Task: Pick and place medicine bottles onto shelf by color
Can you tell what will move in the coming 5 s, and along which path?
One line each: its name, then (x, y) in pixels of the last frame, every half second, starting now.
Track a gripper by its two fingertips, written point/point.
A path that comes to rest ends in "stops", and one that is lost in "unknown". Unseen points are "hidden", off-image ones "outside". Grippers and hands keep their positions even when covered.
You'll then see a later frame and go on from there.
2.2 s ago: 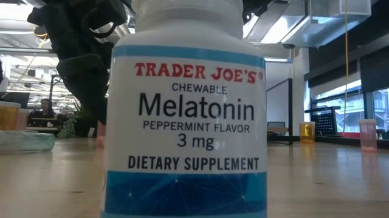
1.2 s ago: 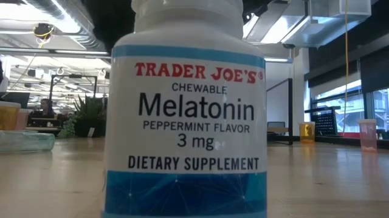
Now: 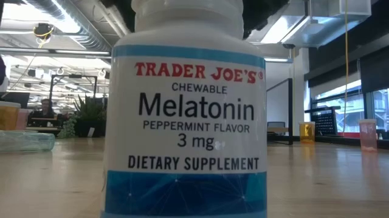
robot's left gripper: (178, 86)/(178, 85) (191, 113)/(191, 113) (192, 123)/(192, 124) (191, 125)/(191, 126) (191, 126)/(191, 126) (191, 126)/(191, 127) (189, 127)/(190, 128) (190, 126)/(189, 128) (184, 109)/(181, 112) (172, 71)/(171, 71) (144, 66)/(143, 62)
robot's right gripper: (216, 33)/(213, 40) (242, 13)/(235, 22) (261, 9)/(250, 20) (264, 9)/(251, 20) (254, 30)/(250, 37) (254, 30)/(250, 37) (254, 30)/(250, 37) (254, 30)/(250, 37) (253, 29)/(249, 36) (252, 26)/(248, 34) (251, 25)/(248, 33)

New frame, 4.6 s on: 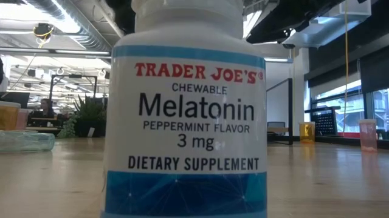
robot's left gripper: (169, 66)/(168, 65) (141, 65)/(141, 61) (138, 64)/(138, 61) (138, 63)/(137, 59) stops
robot's right gripper: (252, 26)/(248, 34) (251, 25)/(248, 33) (250, 38)/(247, 45) (226, 94)/(229, 96) (203, 85)/(205, 89) (195, 93)/(193, 96) (193, 108)/(191, 108) (191, 110)/(190, 111) (187, 110)/(186, 111) (184, 116)/(183, 116) (183, 113)/(182, 113)

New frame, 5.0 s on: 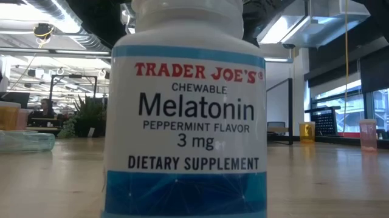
robot's left gripper: (138, 61)/(137, 57) (138, 61)/(137, 57) (138, 59)/(137, 56) (139, 60)/(139, 56) (142, 61)/(147, 59) (142, 61)/(147, 59) (142, 61)/(146, 59) (142, 61)/(146, 59) (142, 61)/(146, 59) (141, 62)/(145, 60) (138, 61)/(140, 56)
robot's right gripper: (183, 113)/(182, 113) (183, 88)/(183, 90) (194, 90)/(195, 91) (205, 95)/(208, 96) (208, 104)/(212, 104) (203, 107)/(207, 108) (202, 108)/(206, 109) (202, 109)/(208, 110) (203, 102)/(209, 102) (195, 68)/(199, 69) (212, 23)/(206, 29)

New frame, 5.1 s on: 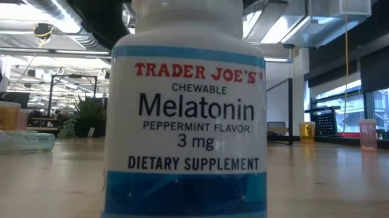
robot's left gripper: (135, 61)/(137, 56) (123, 57)/(120, 47) (107, 47)/(94, 31) (56, 34)/(36, 13) (13, 40)/outside (15, 34)/outside (14, 79)/outside (17, 102)/outside (15, 114)/outside (18, 115)/outside (26, 114)/outside
robot's right gripper: (218, 16)/(210, 24) outside/(240, 1) outside outside outside outside/(204, 10) (204, 2)/(201, 11) stops

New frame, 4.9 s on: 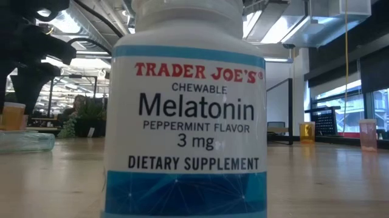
orange pill bottle: (13, 119) (15, 119) (14, 119) (18, 110) (92, 52) hidden hidden hidden hidden hidden hidden
robot's left gripper: (26, 114)/outside (26, 114)/(0, 115) (24, 114)/(7, 114) (35, 100)/(20, 98) (100, 46)/(94, 39) (150, 34)/(150, 32) (178, 54)/(178, 54) (180, 87)/(177, 88) (183, 95)/(179, 96) (181, 96)/(177, 96) (183, 101)/(179, 102)
robot's right gripper: (203, 3)/(201, 12) (203, 3)/(201, 12) (203, 4)/(201, 13) (204, 2)/(202, 9) outside/(214, 3) (214, 10)/(214, 17) (215, 16)/(216, 21) (214, 18)/(216, 22) (220, 29)/(223, 31) (220, 46)/(225, 46) (216, 43)/(223, 43)

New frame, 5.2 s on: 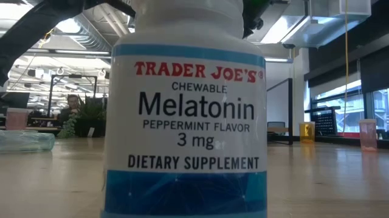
robot's left gripper: (181, 103)/(178, 104) (180, 105)/(176, 106) (180, 105)/(176, 106) (180, 105)/(176, 106) (179, 107)/(174, 108) (181, 107)/(177, 108) (182, 106)/(177, 108) (181, 106)/(176, 108) (181, 105)/(176, 107) (179, 88)/(176, 88) (165, 71)/(163, 69)
robot's right gripper: (216, 43)/(223, 43) (215, 44)/(221, 44) (212, 41)/(216, 46) stops

